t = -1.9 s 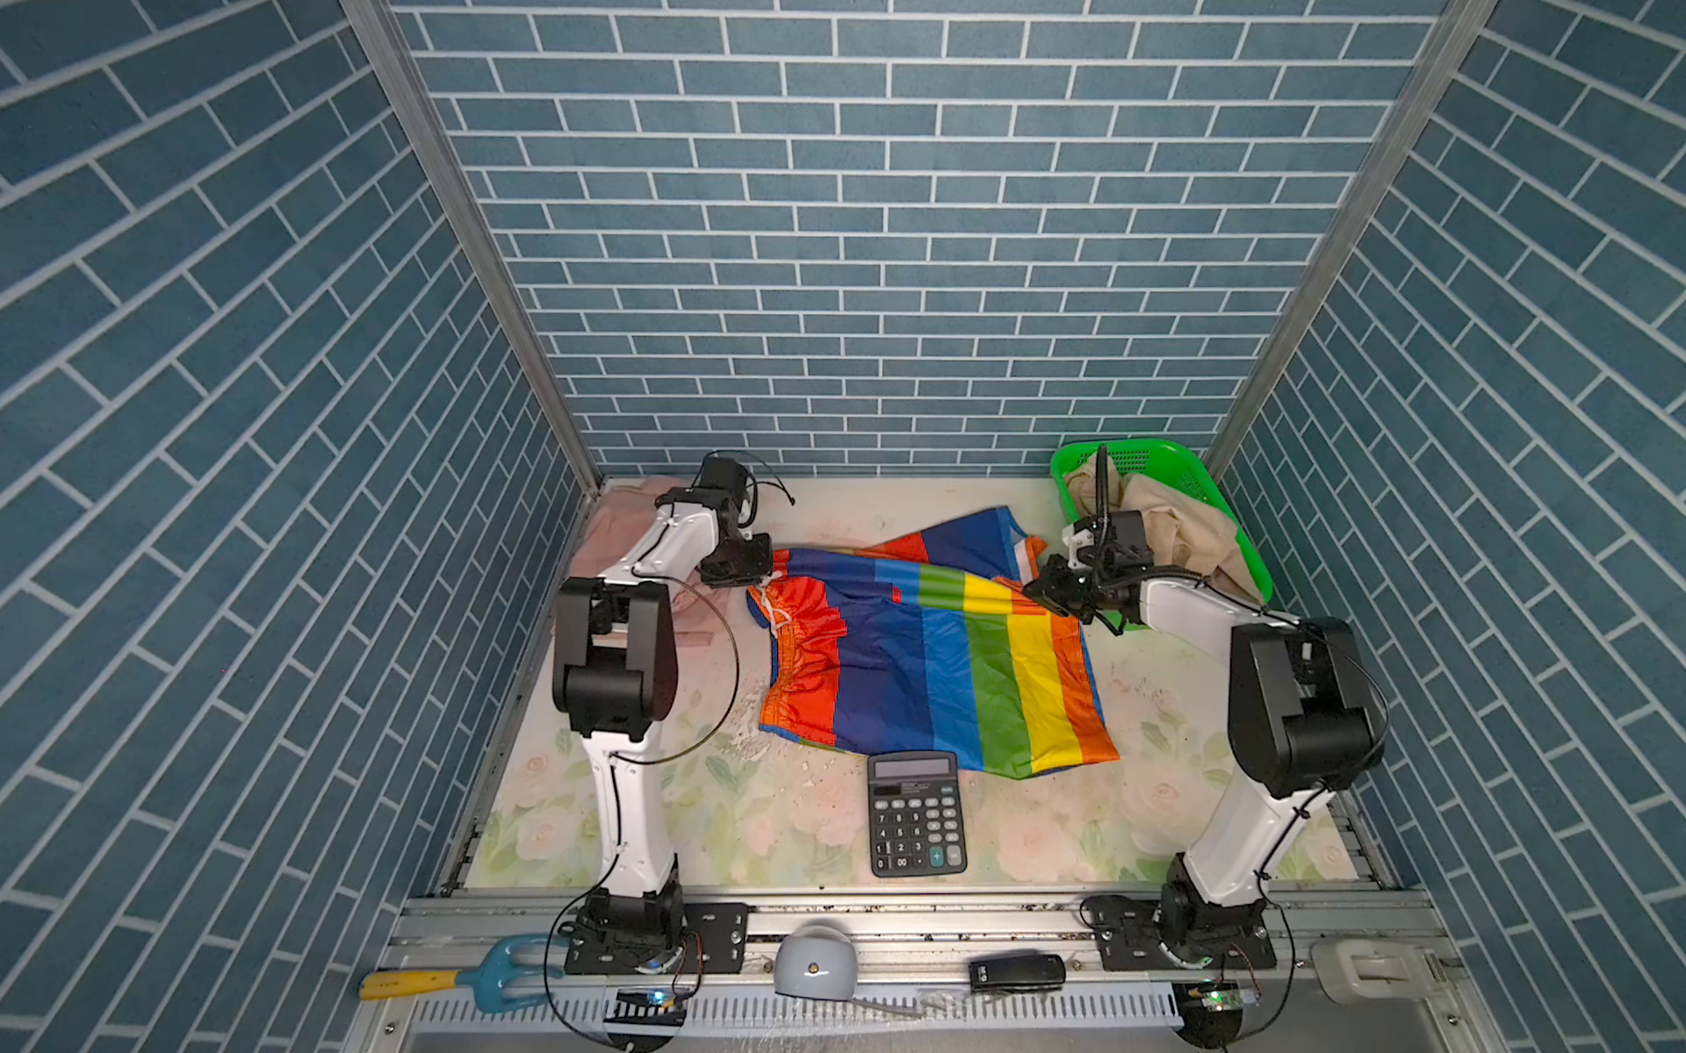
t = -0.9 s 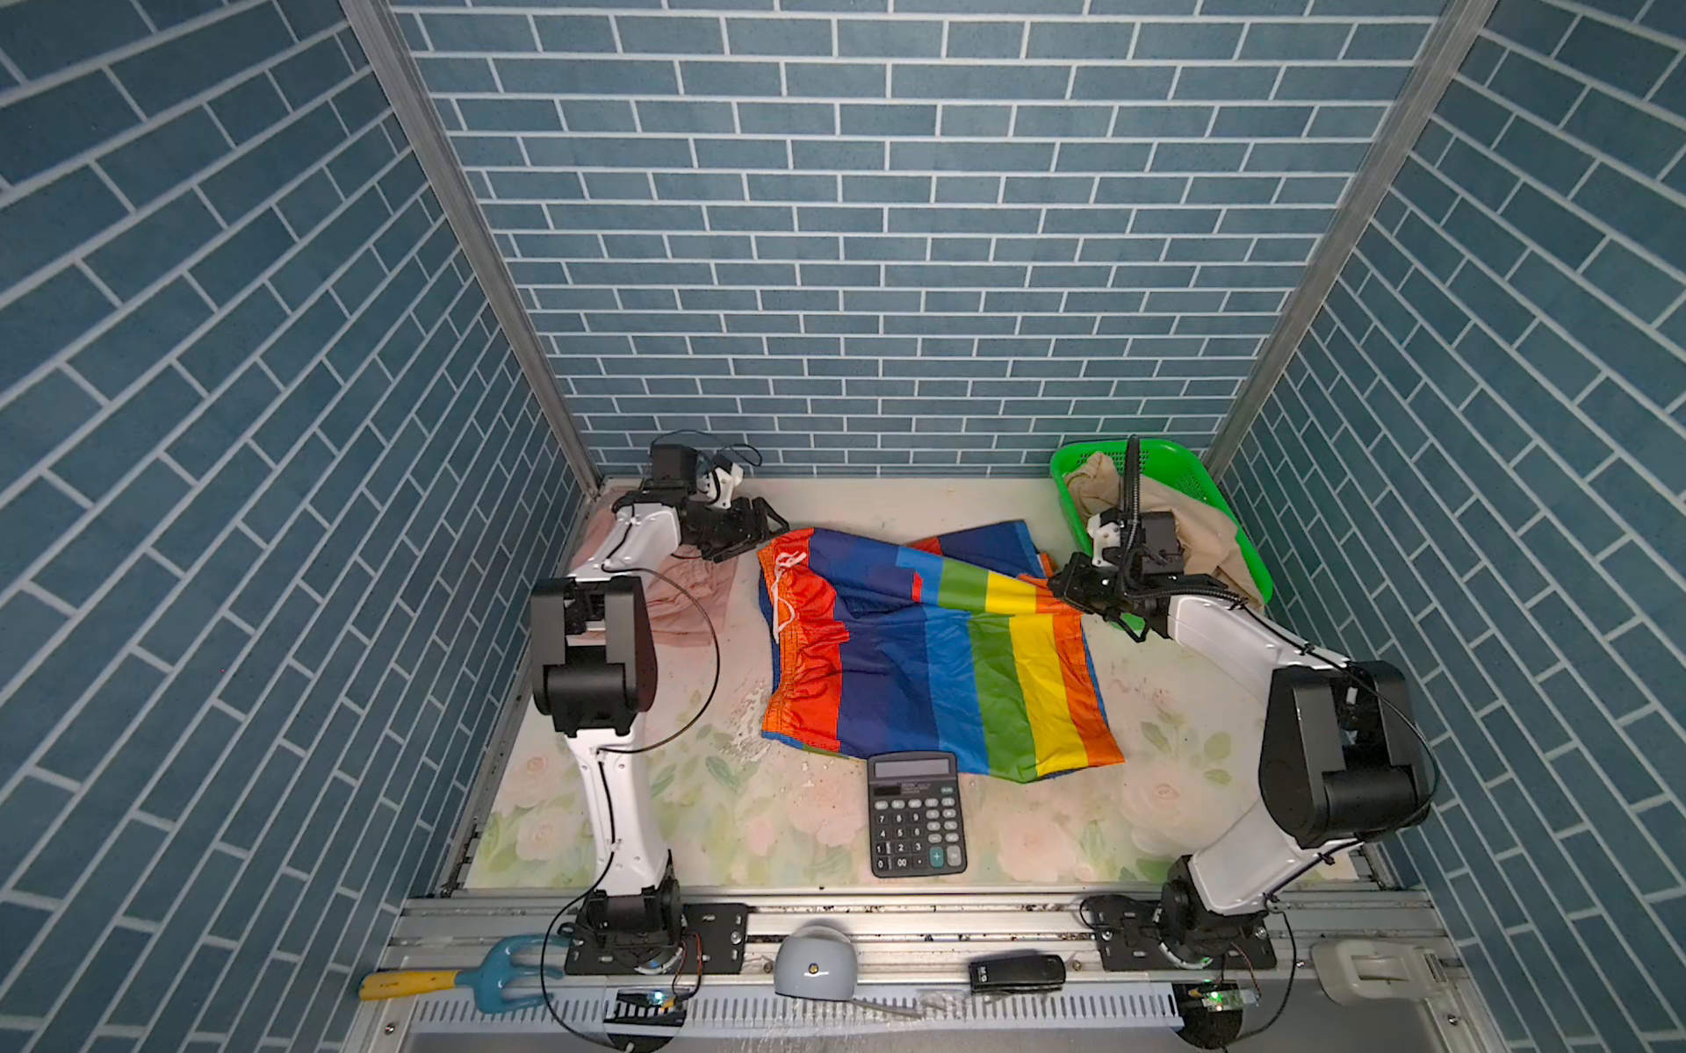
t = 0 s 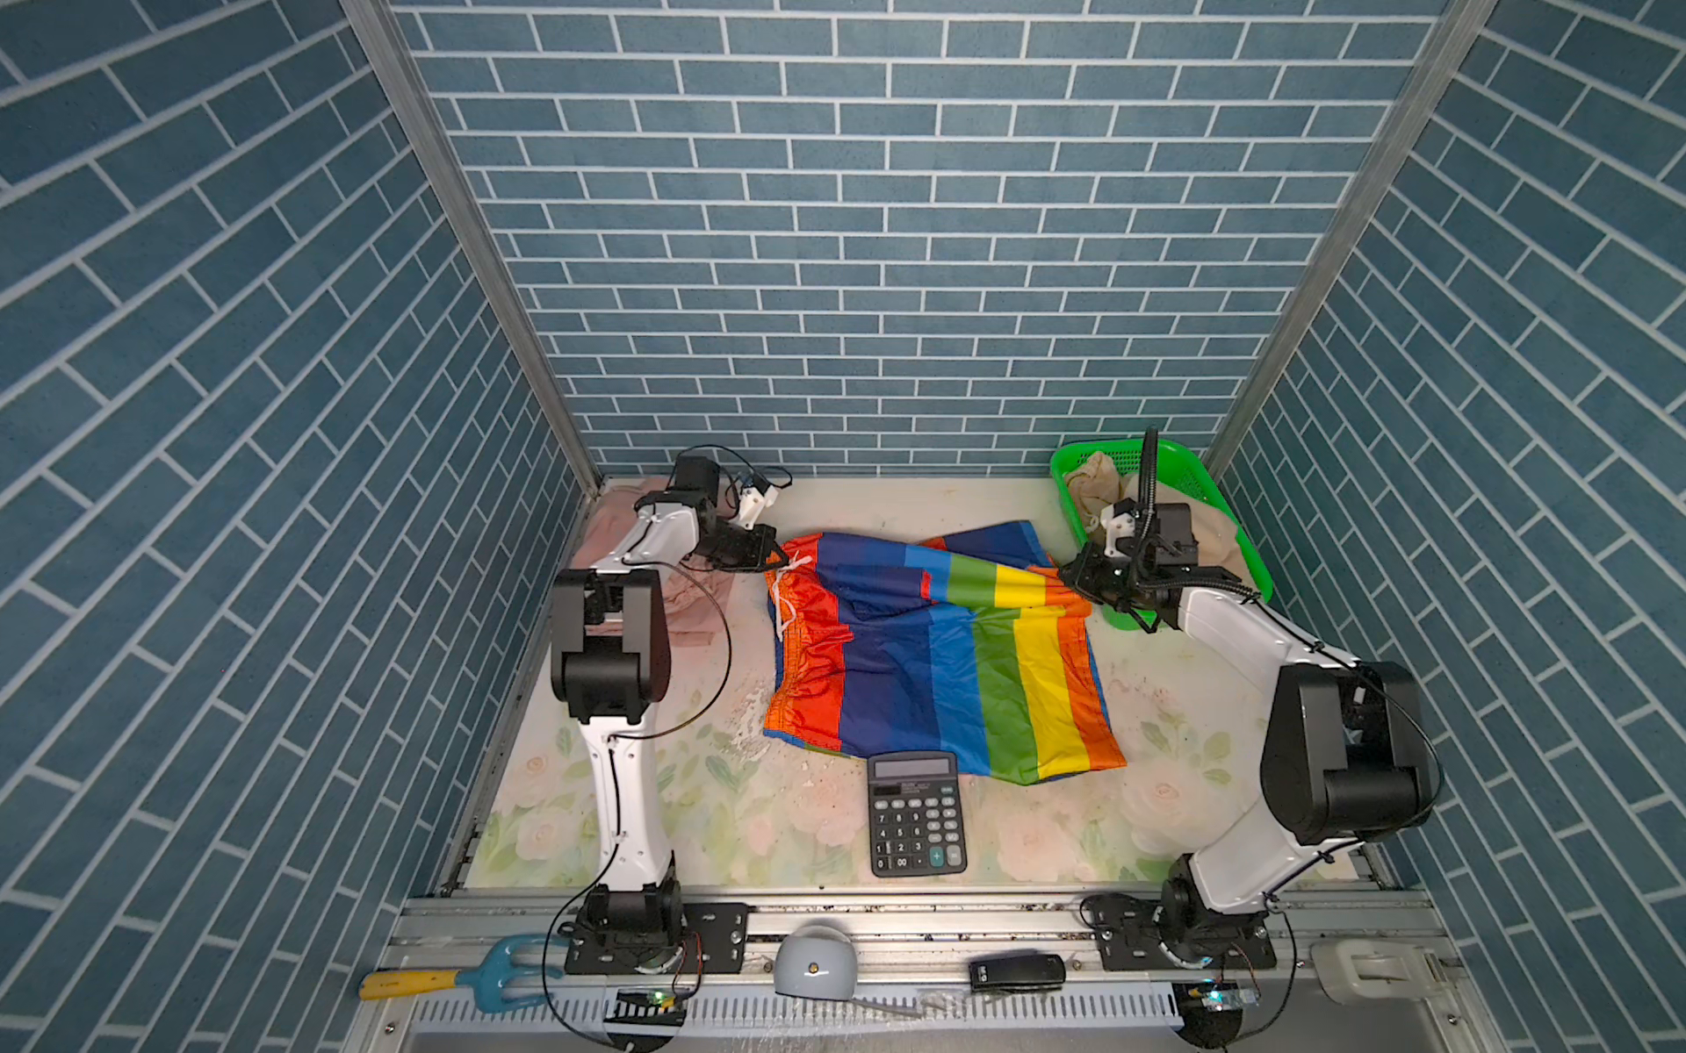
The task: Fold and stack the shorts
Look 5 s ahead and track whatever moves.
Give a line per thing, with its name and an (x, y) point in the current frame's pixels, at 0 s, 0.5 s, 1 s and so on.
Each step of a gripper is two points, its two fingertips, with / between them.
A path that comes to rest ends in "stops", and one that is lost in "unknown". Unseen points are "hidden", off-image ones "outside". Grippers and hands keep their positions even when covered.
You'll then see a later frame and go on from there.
robot's left gripper: (786, 561)/(788, 561) (758, 530)/(761, 531) (758, 538)/(761, 539) (762, 543)/(765, 543) (765, 543)/(768, 543) (764, 543)/(767, 543) (763, 543)/(766, 543) (751, 547)/(754, 548) stops
robot's right gripper: (1061, 572)/(1062, 572) (1050, 608)/(1069, 616) (1030, 542)/(1063, 558) (1002, 574)/(1022, 583) (1002, 581)/(1019, 588) (1004, 594)/(1021, 601) (1007, 599)/(1008, 600) (1025, 557)/(1026, 558) (1048, 600)/(1049, 601) (1048, 618)/(1075, 636) (1015, 577)/(1057, 584)

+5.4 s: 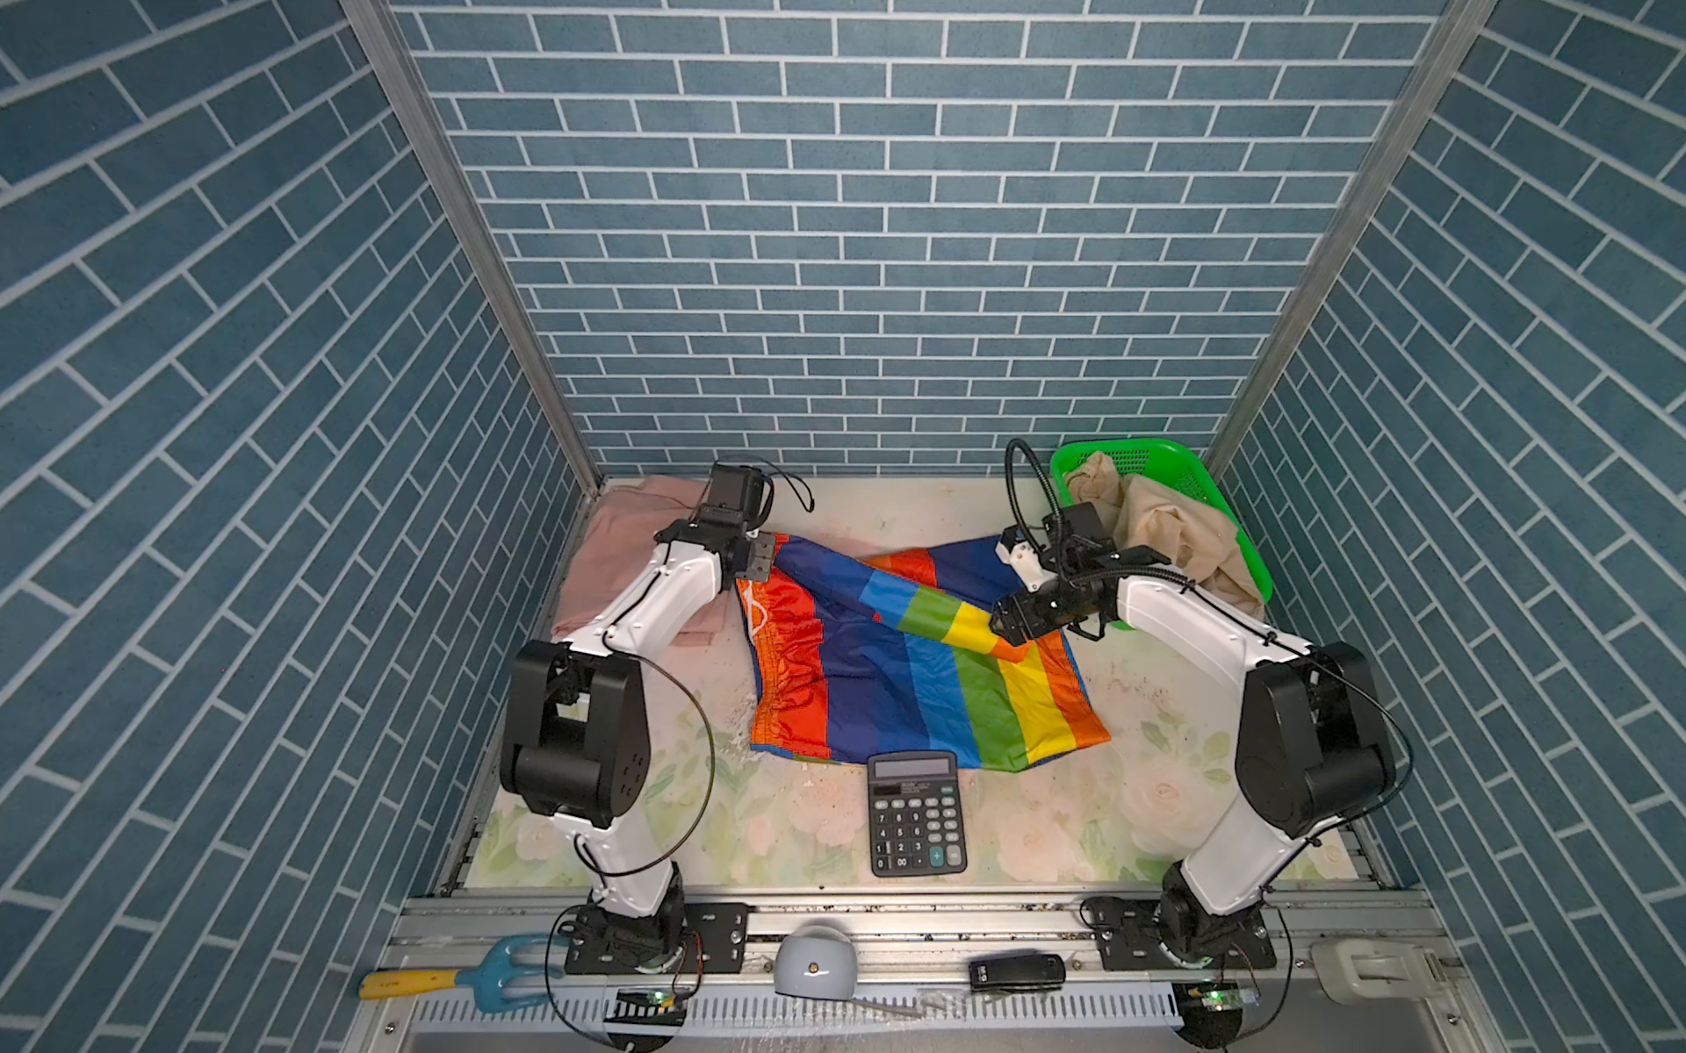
robot's left gripper: (740, 552)/(743, 553) (743, 553)/(746, 553) (744, 553)/(748, 554) (745, 553)/(748, 554) (744, 547)/(747, 548) (745, 544)/(748, 545) (742, 544)/(745, 544) (703, 569)/(706, 568) stops
robot's right gripper: (994, 627)/(1035, 608) (984, 638)/(1014, 609) (995, 650)/(1001, 643) (998, 639)/(999, 638) (1002, 607)/(1022, 596) (1003, 648)/(1029, 654) (994, 619)/(995, 620) (987, 615)/(988, 615) (991, 646)/(1021, 653) (937, 641)/(981, 613) (832, 614)/(866, 573)

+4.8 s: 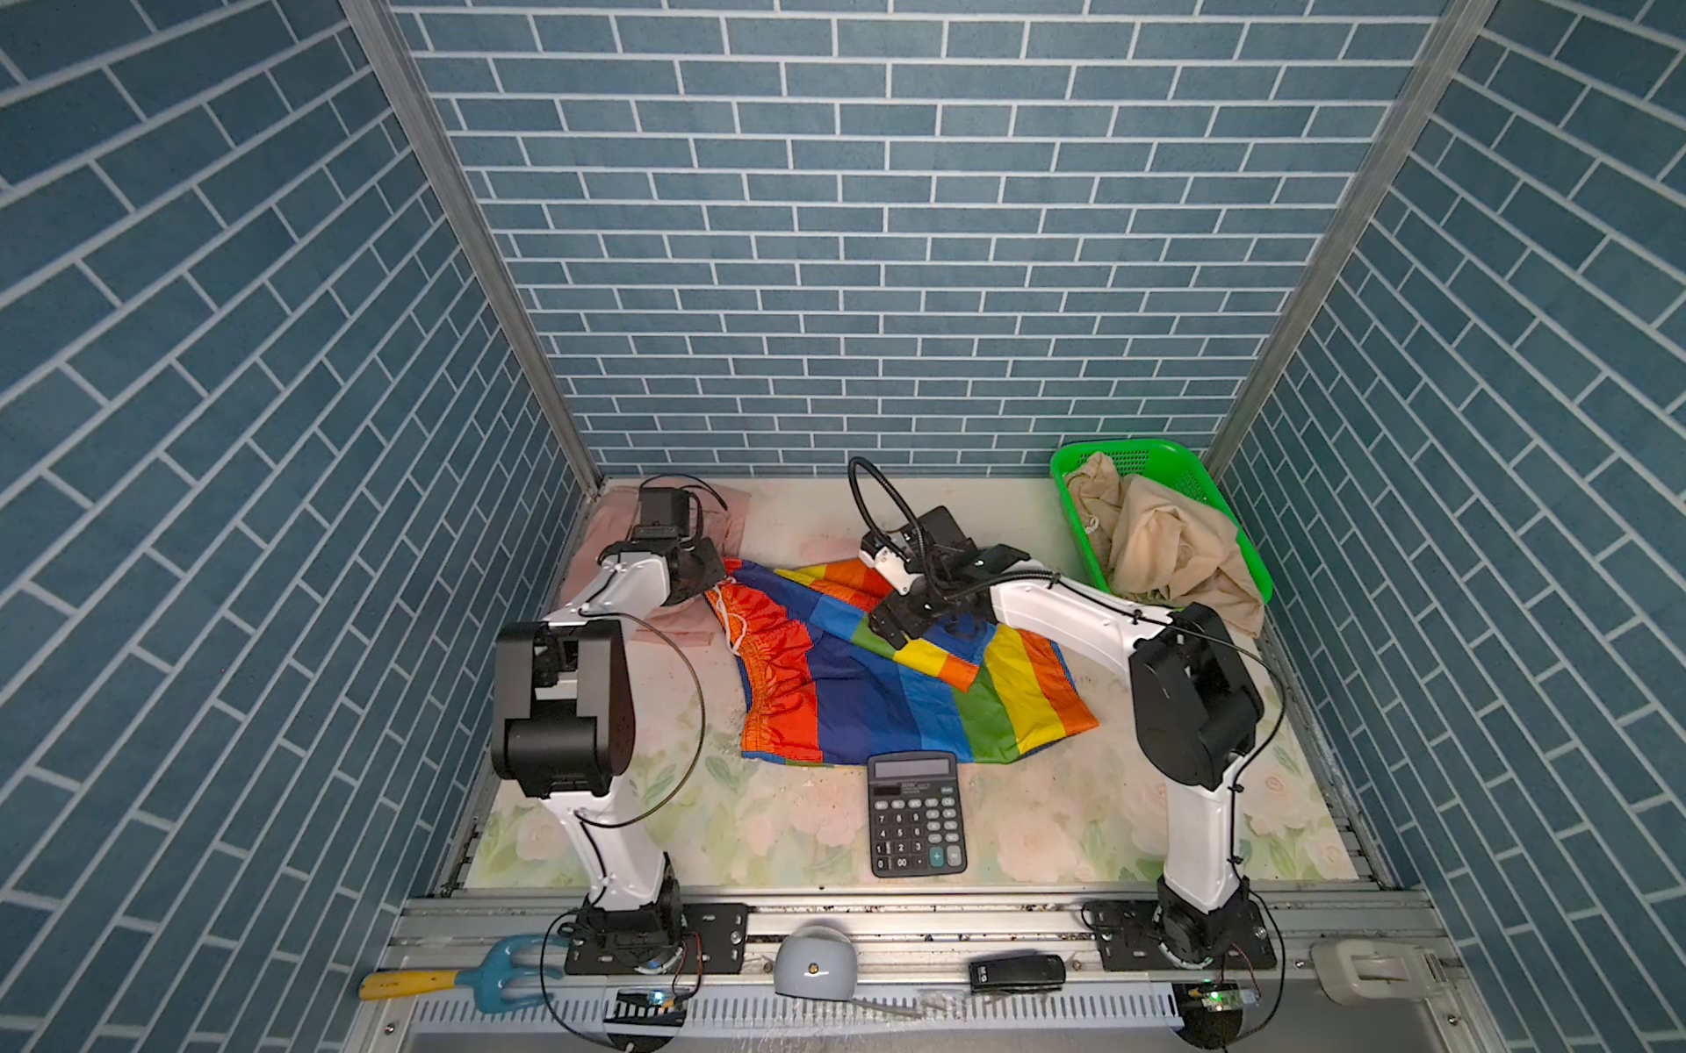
rainbow striped shorts: (901, 661) (898, 658) (898, 658) (893, 658) (888, 658) (882, 658) (883, 659) (890, 663) (887, 663) (883, 657) (888, 616)
robot's left gripper: (704, 576)/(707, 574) (712, 560)/(715, 558) (716, 553)/(719, 552) (715, 555)/(718, 553) (705, 549)/(707, 548) (703, 547)/(706, 546) (707, 549)/(709, 548) (712, 552)/(715, 550) (706, 551)/(709, 549) (706, 549)/(709, 547) (708, 515)/(710, 513)
robot's right gripper: (873, 627)/(911, 589) (794, 609)/(823, 570) (801, 602)/(806, 595) (868, 628)/(872, 622) (907, 649)/(914, 641) (905, 656)/(914, 645) (915, 651)/(916, 650) (930, 654)/(933, 650) (936, 673)/(955, 654) (943, 669)/(944, 668) (984, 533)/(985, 532)

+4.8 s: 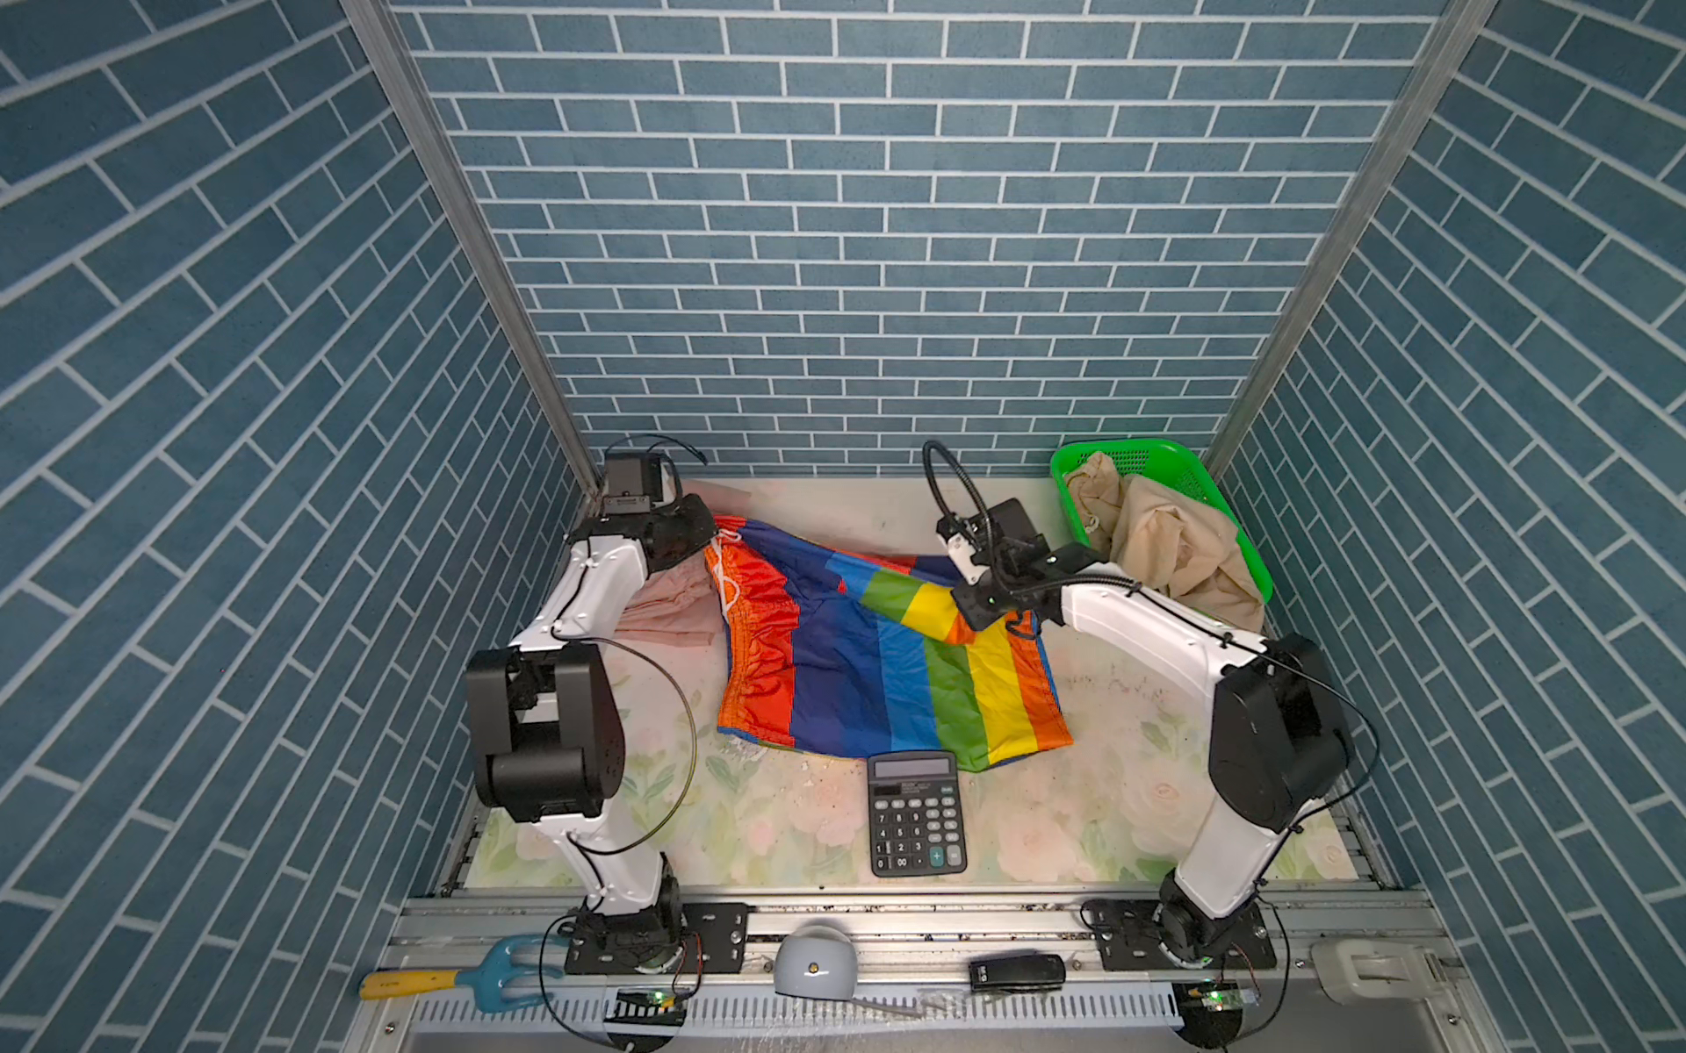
rainbow striped shorts: (880, 653) (904, 542) (927, 432) (920, 473) (909, 555) (921, 563) (907, 596) (903, 606) stops
robot's left gripper: (705, 529)/(707, 528) (720, 481)/(722, 479) (706, 336)/(708, 335) (700, 268)/(703, 267) (770, 429)/(772, 427) (775, 450)/(777, 449) (738, 524)/(756, 508) (702, 541)/(738, 501) (790, 569)/(828, 534) (775, 591)/(813, 557) (764, 589)/(801, 555)
robot's right gripper: (967, 598)/(968, 597) (1013, 443)/(1014, 442) (1140, 317)/(1142, 316) (1150, 242)/(1152, 241) (1039, 386)/(1040, 386) (1036, 448)/(1037, 447) (1002, 628)/(1003, 628) (967, 704)/(968, 703) (968, 722)/(977, 718) (977, 738)/(1003, 727) (985, 704)/(1027, 705)

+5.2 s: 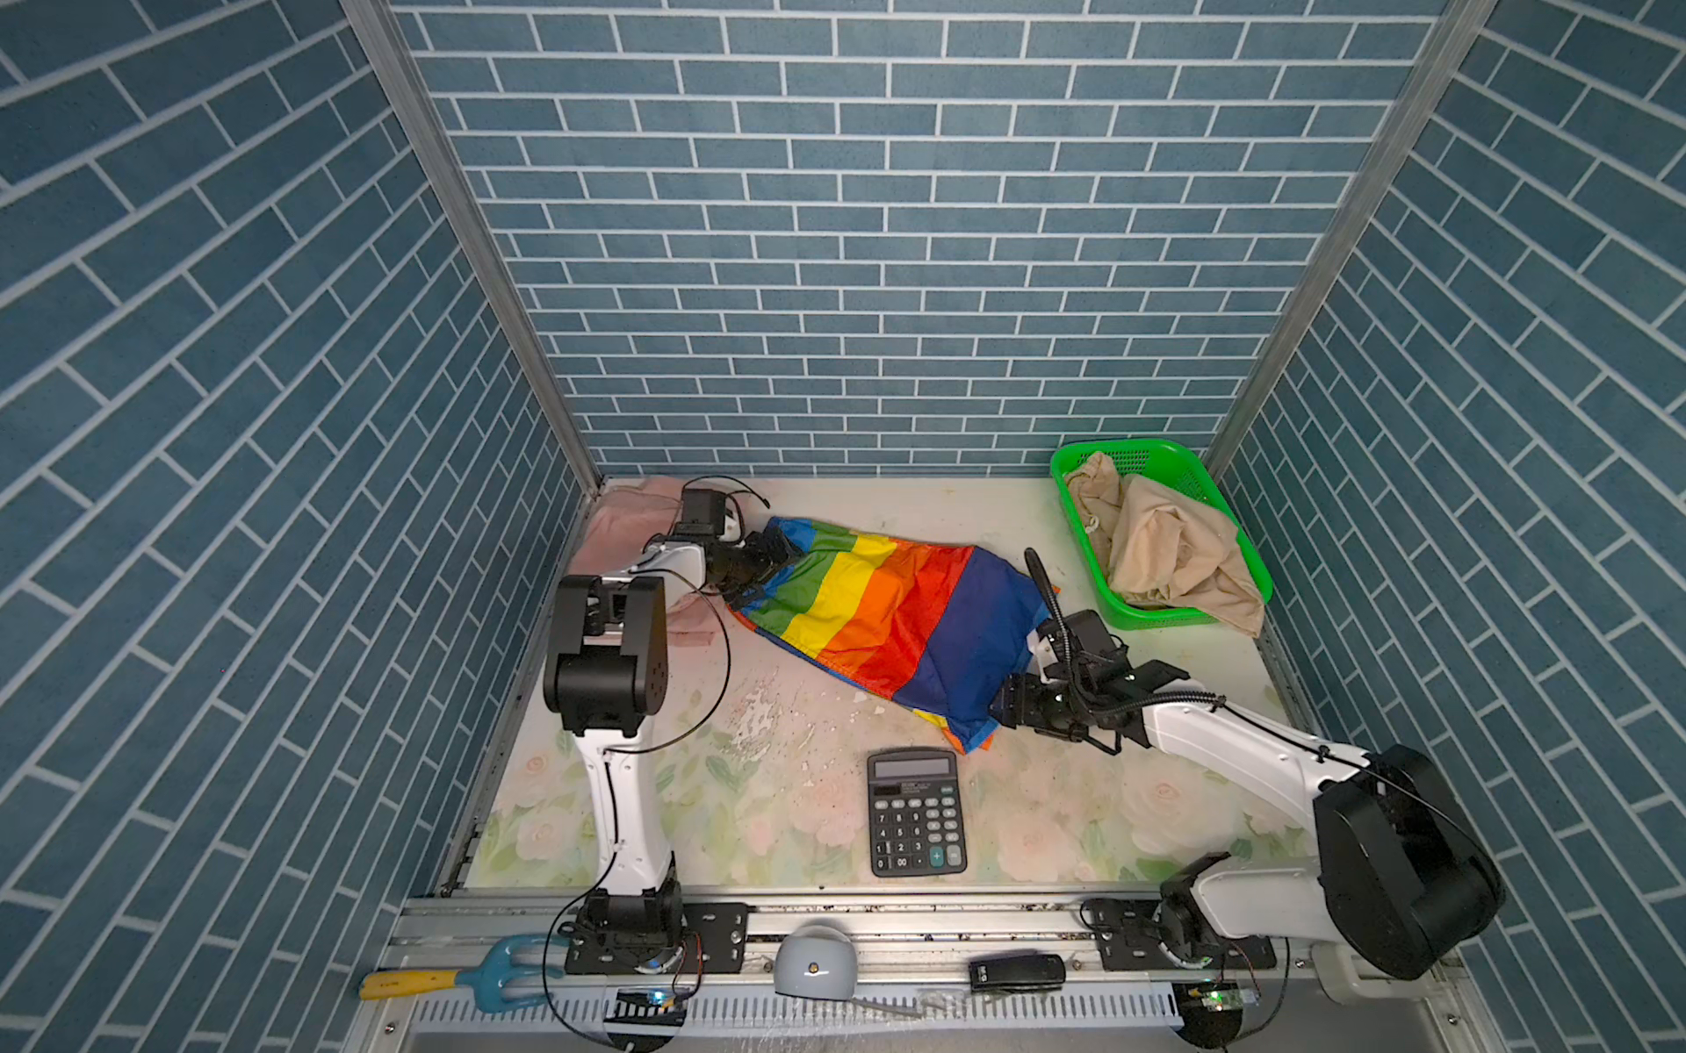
robot's right gripper: (988, 708)/(1029, 718) (1017, 667)/(1046, 685) (1014, 631)/(1029, 641) (1044, 608)/(1045, 608) (1019, 631)/(1048, 640) (987, 692)/(1014, 707) (988, 675)/(997, 682) (1029, 670)/(1030, 671) (999, 701)/(1020, 709) (986, 722)/(1006, 732) (992, 710)/(996, 713)

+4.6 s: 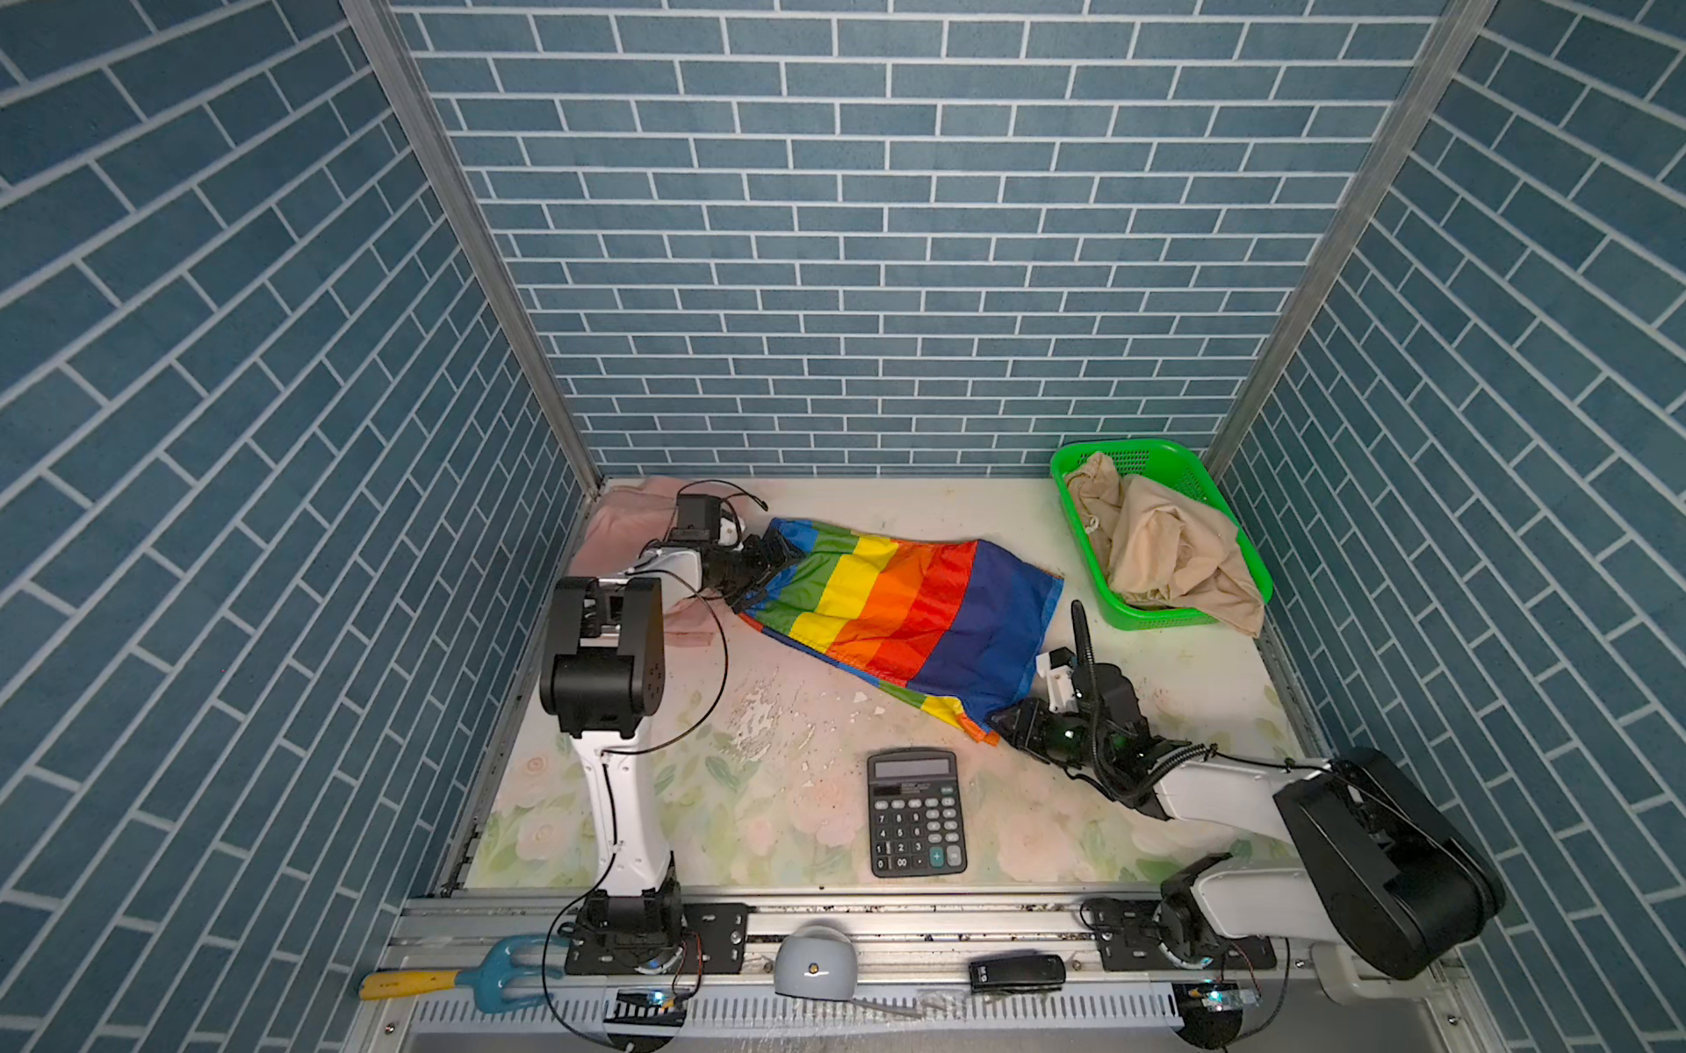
robot's left gripper: (767, 592)/(802, 557) (766, 592)/(801, 557) (767, 592)/(801, 557) (774, 595)/(807, 559) (770, 594)/(803, 557) (766, 593)/(799, 557) (765, 593)/(798, 557) (763, 605)/(795, 567) (767, 602)/(805, 565) (808, 601)/(851, 569) (810, 620)/(852, 588)
robot's right gripper: (986, 718)/(998, 725) (993, 705)/(999, 708) (995, 704)/(996, 705) (1030, 705)/(1031, 705) (1021, 725)/(1045, 733) (946, 676)/(976, 692) (936, 697)/(966, 716) (982, 694)/(1016, 717) (1030, 692)/(1069, 717) (1015, 669)/(1032, 684) (1017, 621)/(1017, 622)

